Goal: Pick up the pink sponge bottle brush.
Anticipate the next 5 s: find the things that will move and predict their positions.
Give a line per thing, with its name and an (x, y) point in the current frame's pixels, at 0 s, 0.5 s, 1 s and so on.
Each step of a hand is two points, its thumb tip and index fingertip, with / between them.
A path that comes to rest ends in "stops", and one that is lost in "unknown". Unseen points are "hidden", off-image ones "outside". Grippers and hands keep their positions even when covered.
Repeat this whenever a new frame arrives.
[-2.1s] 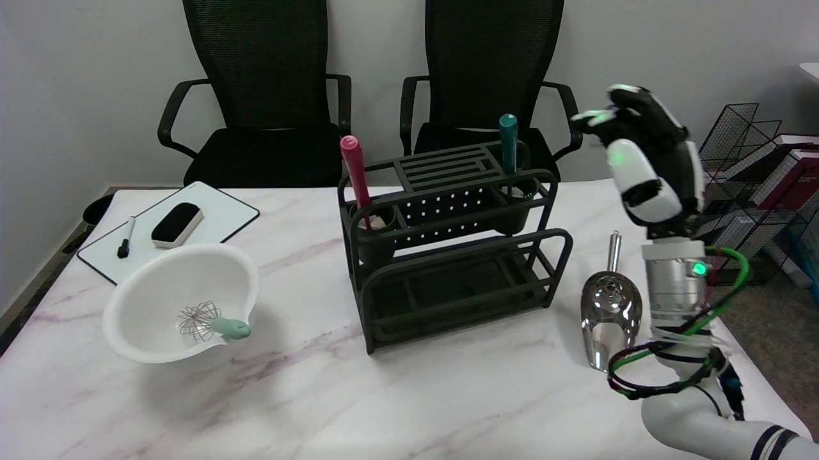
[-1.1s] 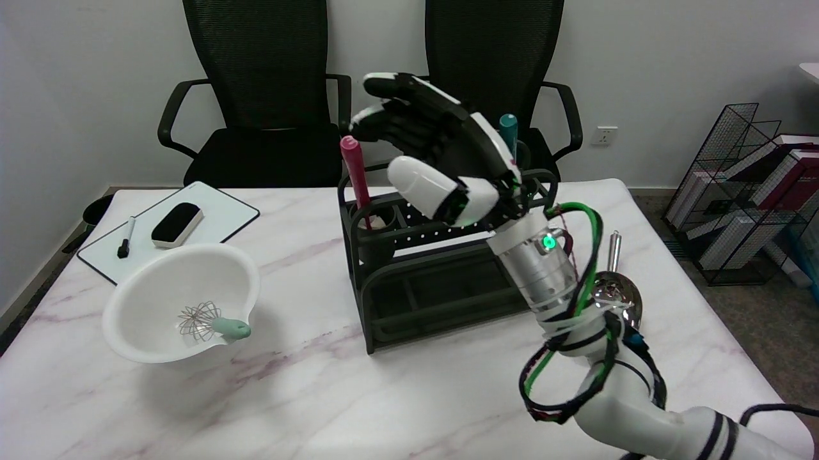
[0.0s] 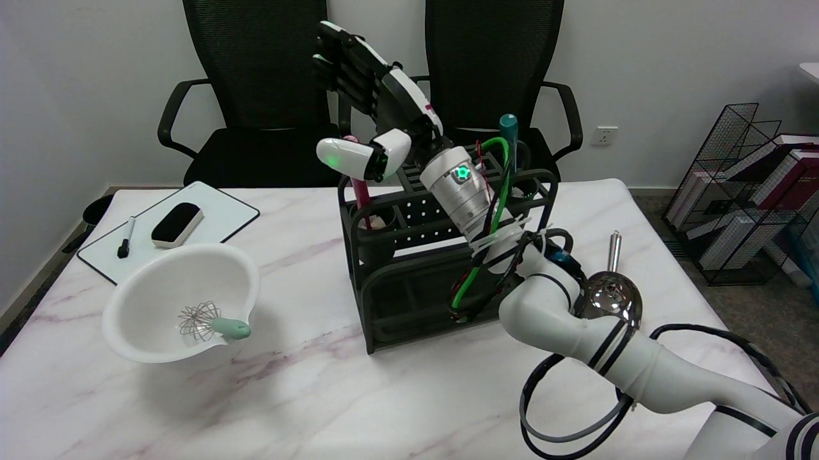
five-fingered robot hand: (319, 148)/(320, 24) (331, 135)/(348, 46) (345, 136)/(363, 57) (348, 140)/(366, 56) (329, 161)/(348, 74) (314, 172)/(336, 85) (306, 166)/(314, 96) (304, 157)/(301, 108) (308, 150)/(309, 123) (310, 147)/(316, 137) (306, 162)/(321, 147)

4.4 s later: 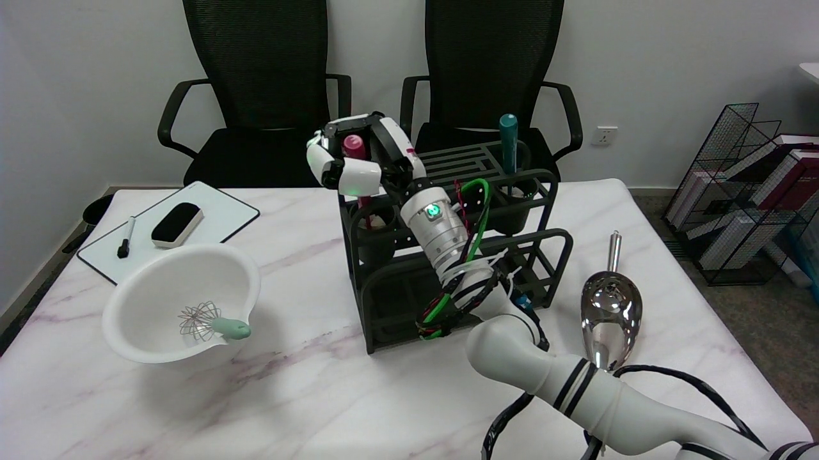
pink sponge bottle brush: (365, 199) (367, 201) (369, 202) (370, 202) (370, 199) (367, 194) (363, 188) (362, 176) (374, 166) (385, 151) (383, 124)
five-fingered robot hand: (311, 144)/(315, 135) (307, 159)/(320, 145) (303, 174)/(325, 155) (301, 177)/(330, 159) (301, 161)/(337, 155) (299, 142)/(332, 144) (297, 123)/(326, 133) (301, 105)/(326, 118) (316, 91)/(342, 105) (329, 72)/(354, 89) (330, 32)/(356, 56)

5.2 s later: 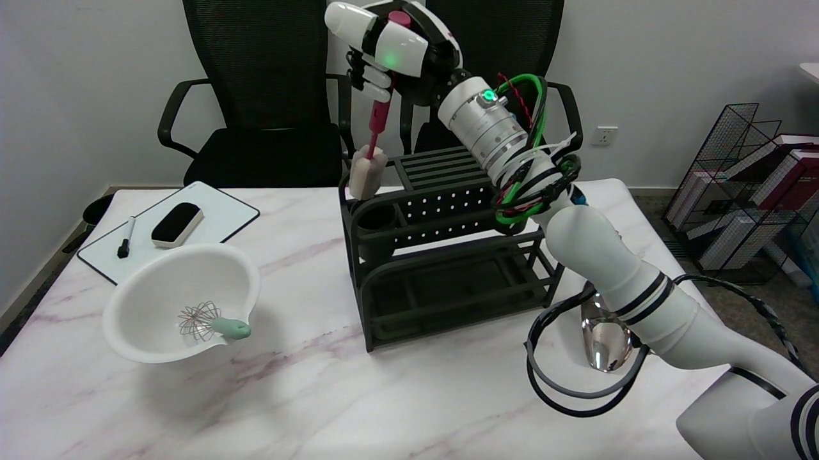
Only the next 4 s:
pink sponge bottle brush: (379, 111) (367, 98) (365, 131) (409, 194) (476, 259) (476, 250) (440, 207) (409, 185) (392, 189)
five-fingered robot hand: (328, 11)/(354, 38) (322, 0)/(348, 17) (330, 24)/(349, 55) (395, 98)/(401, 137) (484, 195)/(481, 226) (490, 185)/(485, 217) (450, 118)/(448, 149) (423, 82)/(420, 118) (404, 82)/(403, 118)

